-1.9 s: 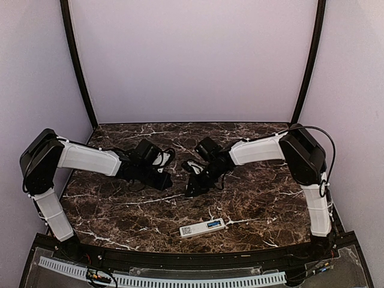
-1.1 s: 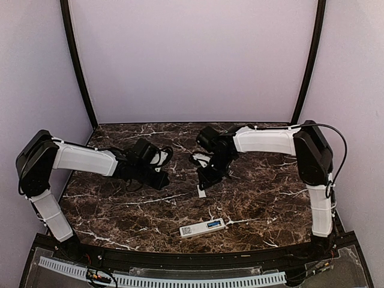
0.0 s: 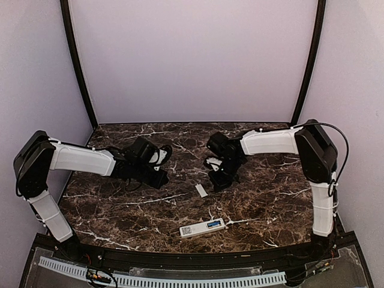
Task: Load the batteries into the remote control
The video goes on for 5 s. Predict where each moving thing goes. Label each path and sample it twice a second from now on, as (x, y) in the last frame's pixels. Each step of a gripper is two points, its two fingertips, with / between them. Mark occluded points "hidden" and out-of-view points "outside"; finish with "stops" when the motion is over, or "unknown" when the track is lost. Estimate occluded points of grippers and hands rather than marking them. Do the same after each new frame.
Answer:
robot's left gripper: (166, 181)/(168, 181) (166, 181)/(168, 181) (167, 181)/(168, 181) (172, 182)/(174, 183) (178, 195)/(181, 196) (178, 197)/(181, 198) (181, 196)/(183, 197) (186, 196)/(191, 199) (195, 194)/(199, 195) (195, 194)/(198, 195) (187, 194)/(192, 195)
robot's right gripper: (215, 191)/(215, 191) (194, 193)/(194, 193) (206, 194)/(206, 194) (208, 185)/(213, 184) (208, 184)/(212, 183) (208, 185)/(209, 185) (207, 186)/(208, 186) (208, 186)/(209, 186) (208, 186)/(208, 186) (208, 186)/(208, 186) (206, 190)/(207, 190)

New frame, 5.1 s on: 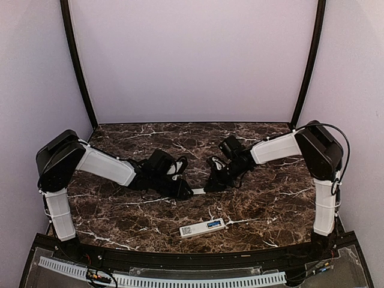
robot's left gripper: (187, 194)/(193, 194) (188, 192)/(193, 192) (178, 188)/(186, 188) (184, 188)/(192, 187) (187, 189)/(193, 189) (187, 190)/(192, 189) (187, 193)/(192, 192) (180, 190)/(187, 189) (183, 194)/(187, 194) stops
robot's right gripper: (205, 191)/(206, 191) (204, 191)/(206, 191) (202, 191)/(205, 191) (201, 191)/(204, 192) (201, 191)/(204, 192) (201, 191)/(203, 192) (200, 192)/(202, 193) (200, 192)/(202, 192) (198, 192)/(200, 192) (197, 192)/(199, 192) (195, 193)/(196, 194)

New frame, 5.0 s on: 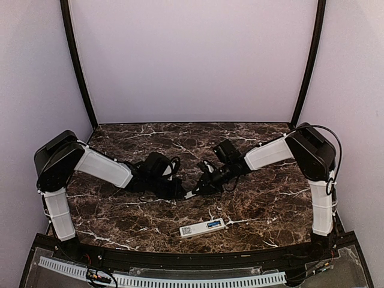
small white battery cover: (192, 194) (193, 193) (196, 163) (200, 144) (200, 136) (198, 135) (197, 134) (197, 135) (195, 146) (195, 168) (193, 170)
robot's left gripper: (185, 195)/(186, 195) (180, 194)/(184, 194) (172, 155)/(177, 160) (180, 148)/(182, 166) (192, 139)/(193, 148) (194, 136)/(195, 146) (193, 136)/(194, 143) (194, 137)/(194, 138) (188, 151)/(188, 152) (187, 165)/(187, 166) (186, 167)/(186, 168)
robot's right gripper: (193, 193)/(194, 194) (194, 194)/(194, 194) (198, 161)/(198, 161) (204, 145)/(204, 144) (203, 136)/(203, 135) (202, 136)/(202, 135) (200, 135)/(200, 134) (200, 136)/(200, 135) (211, 135)/(207, 110) (195, 164)/(190, 145) (192, 177)/(187, 165)

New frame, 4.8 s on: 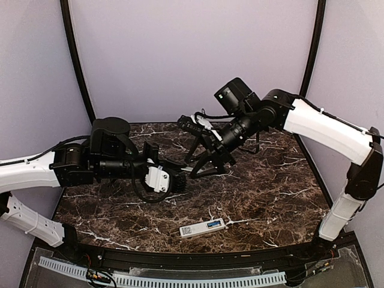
small white battery cover: (193, 170) (193, 170) (193, 171) (193, 171) (195, 180) (193, 176) (193, 174) (193, 175) stops
robot's left gripper: (186, 167)/(186, 168) (187, 167)/(186, 168) (187, 167)/(186, 168) (187, 168)/(186, 169) (188, 176)/(188, 177) (186, 172)/(186, 173) (186, 170)/(186, 171) (187, 171)/(187, 172) stops
robot's right gripper: (191, 177)/(187, 162) (191, 179)/(188, 171) (191, 178)/(189, 173) (191, 178)/(189, 173) (192, 184)/(187, 171) (196, 185)/(191, 170) (195, 184)/(191, 173) (195, 185)/(191, 175) (195, 185)/(191, 174) (192, 188)/(188, 179) (192, 187)/(189, 181)

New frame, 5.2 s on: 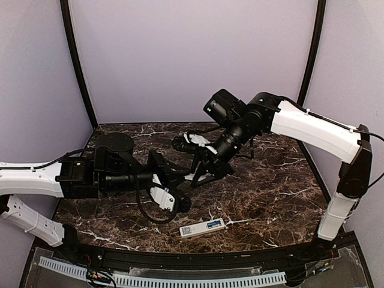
small white battery cover: (195, 177) (198, 181) (216, 182) (225, 177) (225, 178) (225, 179) (227, 181) (227, 182) (222, 188) (215, 197) (209, 204)
white remote control: (202, 227) (202, 227) (202, 227) (202, 227) (202, 227) (198, 219) (192, 197) (192, 205) (192, 208) stops
robot's left gripper: (190, 171)/(189, 175) (190, 164)/(187, 180) (181, 185)/(185, 206) (179, 216)/(186, 238) (183, 223)/(185, 234) (177, 214)/(180, 223) (174, 193)/(175, 202) (175, 202)/(174, 212) (173, 189)/(172, 211) (160, 180)/(172, 197) (168, 187)/(180, 208)
robot's right gripper: (192, 187)/(189, 181) (196, 190)/(193, 185) (214, 193)/(213, 188) (222, 185)/(222, 180) (222, 184)/(221, 179) (223, 187)/(223, 182) (224, 187)/(224, 182) (224, 188)/(224, 183) (221, 189)/(221, 184) (211, 206)/(212, 201) (205, 208)/(206, 202)

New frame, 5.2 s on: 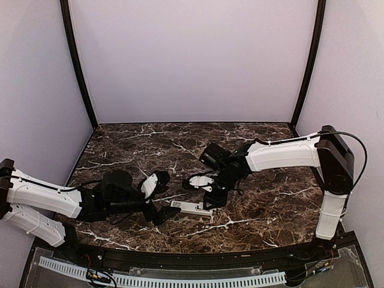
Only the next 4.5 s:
robot's left gripper: (168, 189)/(180, 210) (169, 190)/(181, 211) (169, 192)/(181, 213) (169, 191)/(181, 213) (170, 191)/(181, 213) (169, 191)/(181, 212) (167, 191)/(180, 211) (149, 189)/(167, 195) (177, 203)/(186, 220) (197, 220)/(198, 225)
robot's right gripper: (205, 209)/(206, 203) (204, 210)/(205, 204) (204, 214)/(206, 205) (204, 215)/(205, 207) (203, 214)/(205, 207) (201, 216)/(203, 206) (197, 212)/(199, 200) (207, 180)/(215, 174) (206, 188)/(210, 187) (205, 196)/(206, 196)

